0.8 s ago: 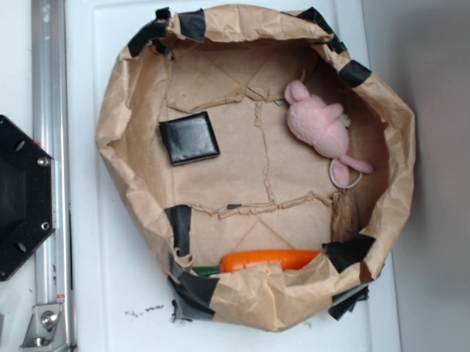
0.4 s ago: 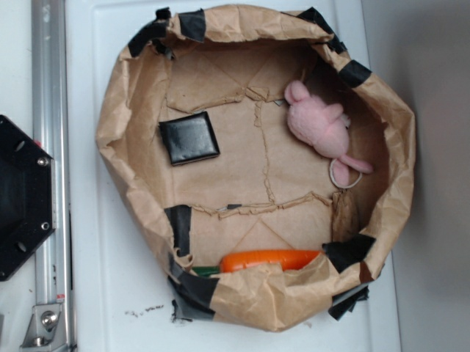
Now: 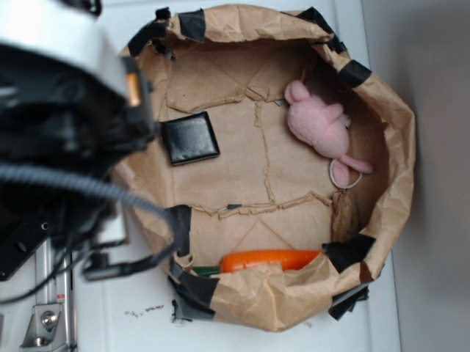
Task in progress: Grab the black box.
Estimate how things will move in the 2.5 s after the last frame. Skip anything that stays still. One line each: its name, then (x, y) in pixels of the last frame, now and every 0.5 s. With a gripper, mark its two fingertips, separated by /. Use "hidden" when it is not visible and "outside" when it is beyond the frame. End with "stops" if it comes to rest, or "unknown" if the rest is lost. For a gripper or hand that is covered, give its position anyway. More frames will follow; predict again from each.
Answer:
robot's right gripper: (110, 117)/(125, 216) (178, 83)/(193, 156) (197, 103)/(205, 163) (195, 128)/(202, 182) (191, 126)/(193, 167) (236, 104)/(235, 157)

